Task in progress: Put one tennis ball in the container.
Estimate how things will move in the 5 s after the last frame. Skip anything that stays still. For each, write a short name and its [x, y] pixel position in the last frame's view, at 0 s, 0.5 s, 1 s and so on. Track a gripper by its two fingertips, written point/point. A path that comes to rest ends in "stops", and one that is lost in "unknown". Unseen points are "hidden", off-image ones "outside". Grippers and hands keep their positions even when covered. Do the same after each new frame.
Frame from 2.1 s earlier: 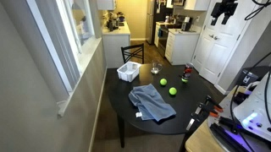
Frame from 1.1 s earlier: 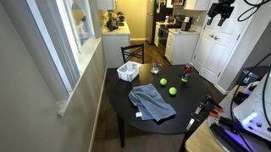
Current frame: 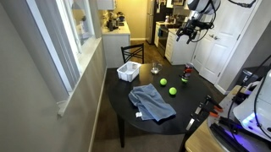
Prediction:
gripper: [187, 44]/[178, 41] [185, 48]/[176, 46] [185, 48]/[176, 46] [185, 48]/[175, 47] [180, 59]/[171, 57] [176, 68]/[167, 67] [173, 72]/[165, 70] [172, 76]/[163, 76] [168, 77]/[160, 76] [167, 80]/[159, 80] [166, 80]/[161, 80]

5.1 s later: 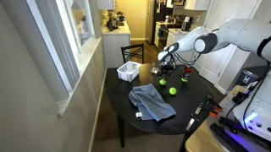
green tennis ball: [163, 82] [162, 82] [162, 82] [162, 82] [163, 82] [163, 82] [163, 82] [163, 82] [163, 82] [164, 80] [164, 76]

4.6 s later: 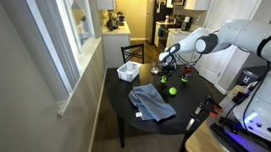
green tennis ball: [163, 79] [164, 75] [167, 66] [174, 61] [186, 60] [189, 61] [189, 61] [189, 61] [188, 65] [187, 69] [186, 74]
gripper: [167, 80]/[162, 80] [168, 76]/[163, 76] [170, 68]/[164, 68] [178, 60]/[171, 60] [190, 61]/[183, 62] [197, 60]/[190, 61] [199, 60]/[192, 60] [194, 62]/[187, 62] [193, 62]/[186, 62] stops

